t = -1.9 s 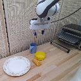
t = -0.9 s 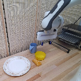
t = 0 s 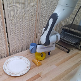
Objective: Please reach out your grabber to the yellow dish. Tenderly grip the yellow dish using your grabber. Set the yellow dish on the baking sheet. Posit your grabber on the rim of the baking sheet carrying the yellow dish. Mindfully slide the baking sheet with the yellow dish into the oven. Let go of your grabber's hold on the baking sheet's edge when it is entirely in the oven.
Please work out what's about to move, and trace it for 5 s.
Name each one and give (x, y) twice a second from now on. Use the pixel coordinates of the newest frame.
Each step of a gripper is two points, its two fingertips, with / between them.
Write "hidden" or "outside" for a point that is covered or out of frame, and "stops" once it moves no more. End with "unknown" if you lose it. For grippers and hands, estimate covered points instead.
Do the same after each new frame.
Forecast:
yellow dish: (40, 56) (40, 56) (42, 56) (41, 52) (42, 44) (43, 36) (48, 30) (55, 28) (61, 30) (66, 32) (68, 34)
gripper: (50, 54)/(43, 56) (49, 56)/(44, 57) (47, 57)/(46, 57) (47, 52)/(46, 52) (48, 44)/(48, 44) (49, 36)/(48, 36) (53, 31)/(52, 31) (59, 30)/(59, 30) (67, 31)/(66, 31) (71, 34)/(71, 34) (75, 35)/(75, 35)

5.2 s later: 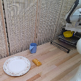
yellow dish: (68, 34) (68, 36) stops
gripper: (75, 35)/(74, 35) (75, 36)/(74, 36) (77, 34)/(72, 33) (77, 27)/(70, 26) (77, 24)/(69, 23) (79, 23)/(71, 24) outside/(73, 24) (80, 23)/(72, 25) (80, 21)/(72, 24) (79, 18)/(71, 22) (77, 15)/(70, 21)

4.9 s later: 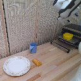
gripper: (78, 16)/(71, 21) (76, 14)/(69, 20) (72, 16)/(68, 22) (66, 22)/(63, 29) (61, 29)/(59, 34) (62, 31)/(60, 37) (60, 35)/(58, 40) (62, 36)/(60, 41) (63, 38)/(61, 42) (62, 38)/(62, 40) (63, 37)/(62, 38)

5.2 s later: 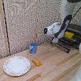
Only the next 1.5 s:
yellow dish: (69, 35) (69, 35) (71, 34) (74, 34)
metal baking sheet: (70, 37) (70, 37) (72, 36) (75, 35)
gripper: (63, 36)/(62, 37) (63, 36)/(62, 38) (66, 36)/(65, 38) (69, 35)/(69, 37)

